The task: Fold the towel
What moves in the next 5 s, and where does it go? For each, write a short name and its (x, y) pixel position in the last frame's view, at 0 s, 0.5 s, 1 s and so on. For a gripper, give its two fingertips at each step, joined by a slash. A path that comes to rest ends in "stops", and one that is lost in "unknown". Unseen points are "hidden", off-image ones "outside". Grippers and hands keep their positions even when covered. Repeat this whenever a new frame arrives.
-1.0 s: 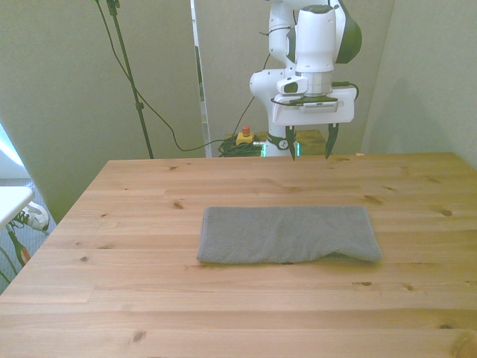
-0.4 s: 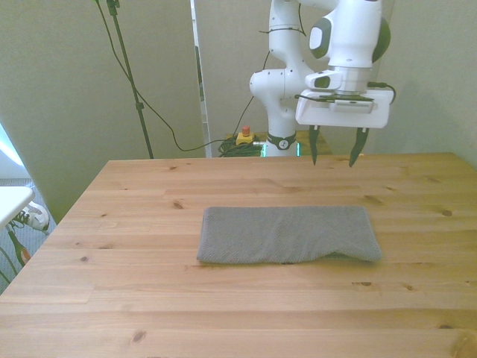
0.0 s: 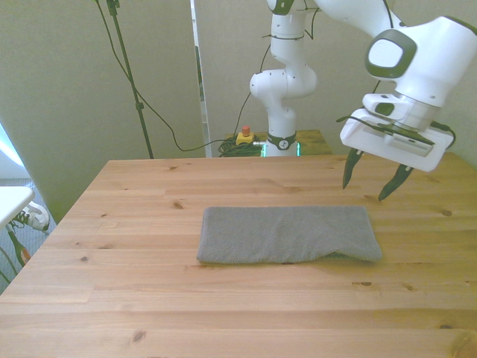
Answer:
gray towel: (288, 234) (288, 234) (288, 234) (288, 234) (288, 234) (287, 233) (282, 229) (268, 223) (244, 220) (232, 225) (230, 227)
gripper: (346, 186)/(379, 197) (360, 207)/(390, 222) (349, 216)/(378, 232) (332, 218)/(360, 235) (338, 224)/(357, 235) (348, 224)/(358, 229) (351, 209)/(352, 210) (305, 180)/(305, 180) (248, 174)/(248, 174) (221, 190)/(221, 190) (217, 197)/(217, 197)

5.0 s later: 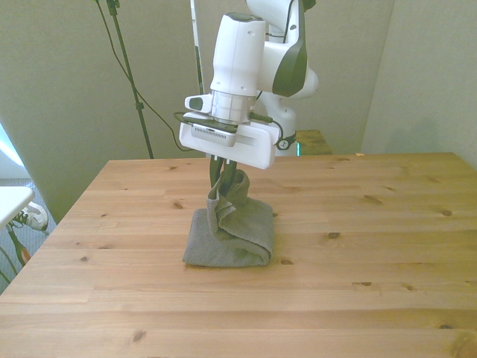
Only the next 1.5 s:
gripper: (217, 197)/(217, 197) (211, 195)/(217, 197) (217, 192)/(238, 197) unknown

